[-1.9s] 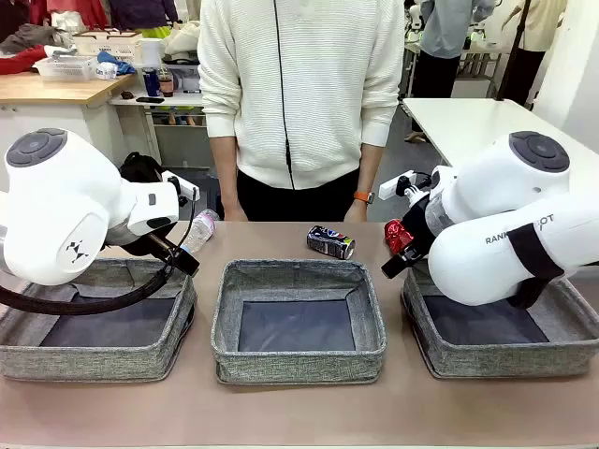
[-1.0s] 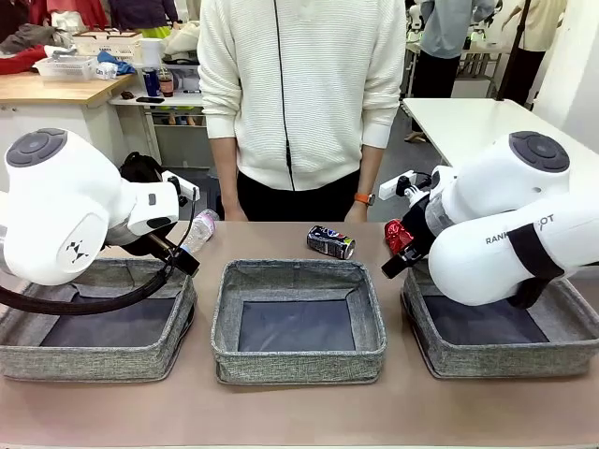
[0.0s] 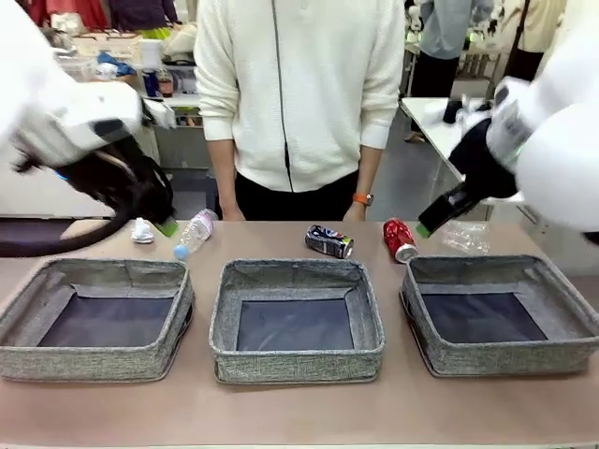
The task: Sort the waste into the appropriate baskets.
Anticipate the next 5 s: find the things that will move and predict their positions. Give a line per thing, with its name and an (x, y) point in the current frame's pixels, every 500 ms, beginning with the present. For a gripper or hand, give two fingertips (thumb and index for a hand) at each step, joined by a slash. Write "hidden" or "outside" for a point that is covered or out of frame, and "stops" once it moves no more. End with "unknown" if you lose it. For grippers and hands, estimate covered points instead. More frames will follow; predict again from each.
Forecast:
hand on the left: (244, 227)/(239, 239) (244, 227)/(239, 239) (245, 227)/(239, 239) (254, 214)/(251, 227) (270, 192)/(270, 207) (276, 176)/(274, 193) (246, 183)/(221, 204) (241, 184)/(211, 207) stops
robot's left gripper: (174, 237)/(137, 220) (169, 227)/(131, 212) (116, 182)/(119, 213) outside/(1, 191) outside outside outside outside (37, 150)/(50, 194) (143, 225)/(123, 217) (151, 222)/(126, 212)
robot's right gripper: (458, 214)/(420, 234) (471, 202)/(433, 224) (492, 214)/(475, 199) (572, 168)/outside (572, 172)/outside (578, 171)/outside stops

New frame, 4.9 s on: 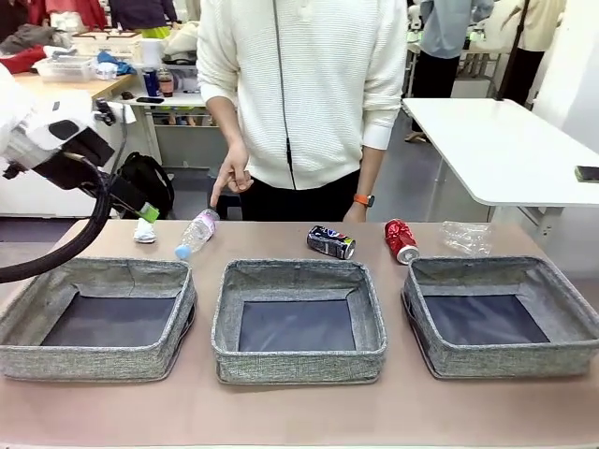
clear plastic bottle with blue cap: (197, 234) (197, 234) (197, 234) (197, 234) (198, 234) (198, 235) (194, 234) (191, 233) (181, 225) (144, 204) (150, 195)
hand on the left: (241, 184)/(212, 208) (239, 185)/(211, 208) (239, 186)/(212, 209) (239, 187)/(213, 210) (241, 187)/(215, 211) (243, 188)/(217, 211) (243, 188)/(216, 211) (243, 187)/(217, 209) (244, 187)/(222, 210) (238, 210)/(226, 227) (220, 224)/(214, 239)
hand on the right: (343, 228)/(347, 241) (343, 228)/(347, 241) (343, 228)/(348, 241) (343, 228)/(348, 241) (343, 228)/(347, 241) (343, 228)/(347, 241) (342, 228)/(346, 241) (340, 228)/(345, 241) (338, 227)/(343, 240) (330, 226)/(334, 239) (322, 223)/(328, 235)
robot's left gripper: (151, 219)/(125, 209) (173, 226)/(141, 214) (197, 235)/(165, 224) (207, 241)/(178, 230) (207, 243)/(177, 233) (207, 242)/(184, 235) (199, 238)/(193, 236) (198, 237)/(190, 235) (192, 240)/(183, 237) (147, 209)/(135, 207) (161, 198)/(146, 199)

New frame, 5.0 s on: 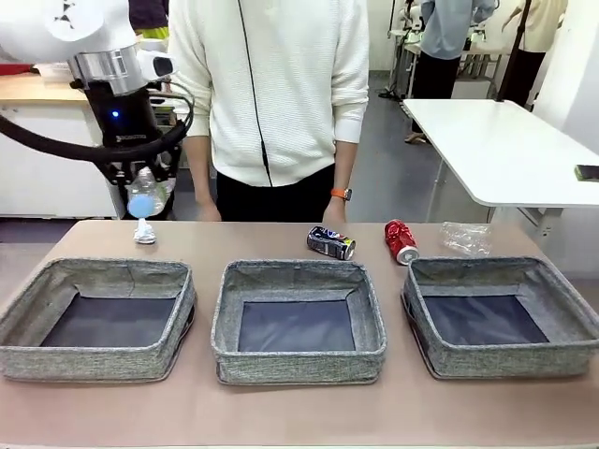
clear plastic bottle with blue cap: (150, 195) (144, 197) (198, 156) (253, 115) (307, 74) (305, 69) (304, 63) (302, 58) (302, 58) (302, 58) (318, 59)
hand on the left: (220, 224)/(214, 239) (222, 225)/(216, 239) (230, 226)/(225, 239) (239, 226)/(233, 240) (247, 226)/(241, 240) stops
hand on the right: (322, 223)/(328, 235) (322, 224)/(328, 236) (331, 225)/(336, 237) (339, 226)/(344, 239) (348, 227)/(352, 240) (345, 225)/(349, 238) (343, 224)/(346, 235) (340, 222)/(343, 233) (360, 198)/(377, 210) (405, 196)/(446, 218) (413, 205)/(453, 232)
robot's left gripper: (161, 198)/(146, 199) (157, 203)/(141, 205) (235, 149)/(218, 152) (297, 112)/(279, 113) (319, 90)/(301, 92) (313, 71)/(295, 74) stops

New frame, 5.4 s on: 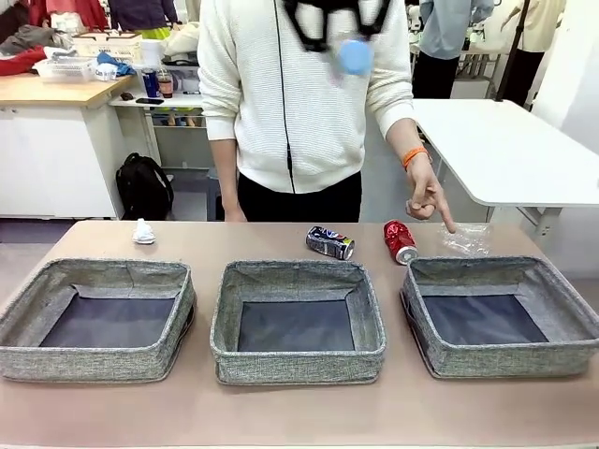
clear plastic bottle with blue cap: (349, 60) (393, 144) (437, 229) (479, 296) (489, 299) (485, 308) (482, 313) stops
hand on the left: (246, 227)/(241, 240) (245, 227)/(240, 240) (245, 227)/(239, 240) (244, 227)/(239, 240) (244, 227)/(239, 240) (244, 227)/(238, 240) (239, 226)/(233, 240) (231, 226)/(225, 240) (221, 227)/(215, 240) (221, 225)/(215, 239) (229, 225)/(223, 239)
hand on the right: (414, 206)/(453, 233) (414, 206)/(453, 233) (414, 206)/(453, 233) (414, 206)/(454, 233) (416, 206)/(455, 233) (416, 206)/(455, 232) (381, 196)/(406, 217) (334, 191)/(340, 207) (334, 224)/(339, 236) stops
robot's left gripper: (364, 75)/(344, 79) (520, 153)/(496, 159) (483, 276)/(464, 277) (491, 286)/(474, 287) (520, 273)/(467, 277) (521, 273)/(471, 278) (525, 263)/(466, 270) (452, 221)/(392, 231) (285, 160)/(231, 187) (200, 119)/(171, 178) (141, 131)/(136, 206)
robot's right gripper: outside outside outside outside outside outside outside outside (552, 210)/(561, 148) (467, 185)/(477, 115) (483, 160)/(494, 92)

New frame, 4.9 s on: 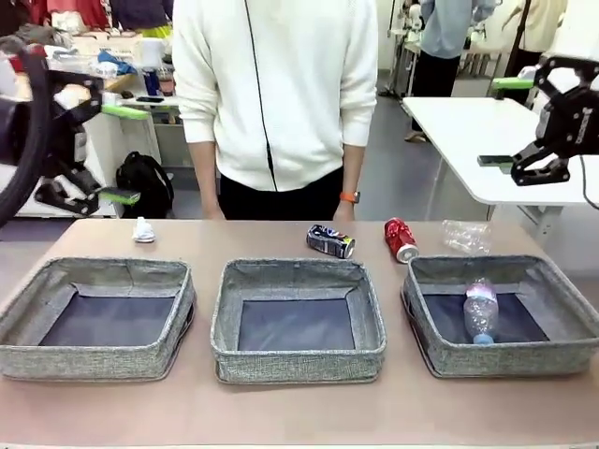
hand on the left: (226, 225)/(220, 239) (241, 225)/(235, 239) (243, 226)/(238, 240) (241, 226)/(235, 240) stops
hand on the right: (332, 224)/(337, 238) (344, 226)/(349, 239) (346, 227)/(351, 240) (358, 206)/(371, 217) (394, 187)/(420, 202) (415, 191)/(446, 210) stops
robot's right gripper: (479, 160)/(490, 91) (476, 161)/(486, 93) (476, 161)/(486, 92) (476, 161)/(486, 92) (476, 161)/(486, 92) (476, 161)/(486, 92) (486, 187)/(473, 133) (526, 184)/(489, 158) (522, 199)/(484, 186) (518, 182)/(493, 196) (493, 184)/(468, 196)

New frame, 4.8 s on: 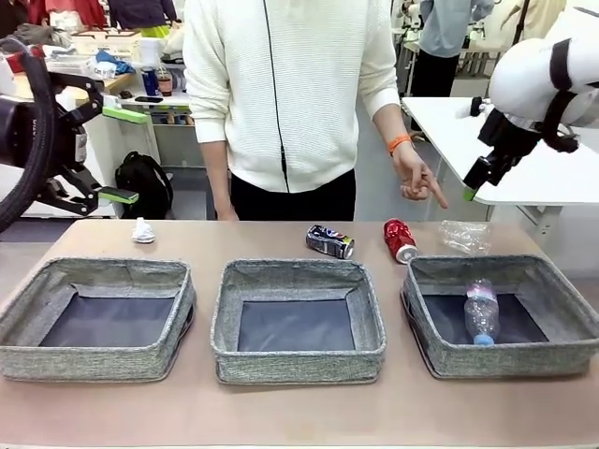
crumpled clear plastic wrapper: (465, 238) (465, 238) (465, 238) (463, 238) (462, 239) (462, 239) (463, 239) (479, 225) (505, 200) (555, 187) (570, 188)
hand on the right: (414, 190)/(446, 208) (415, 191)/(446, 209) (412, 192)/(442, 210) (412, 193)/(441, 212) (411, 194)/(440, 213) (411, 195)/(439, 213) (410, 195)/(438, 213) (403, 191)/(427, 208) (394, 186)/(409, 199) (358, 211)/(365, 224) (338, 225)/(343, 238)
robot's right gripper: (491, 184)/(466, 196) (488, 190)/(464, 203) (477, 205)/(455, 216) (473, 226)/(454, 238) (473, 232)/(455, 244) (472, 238)/(456, 248) (467, 244)/(461, 248) (469, 243)/(464, 245) (479, 229)/(474, 231) (572, 177)/(560, 180) (575, 189)/(563, 191)

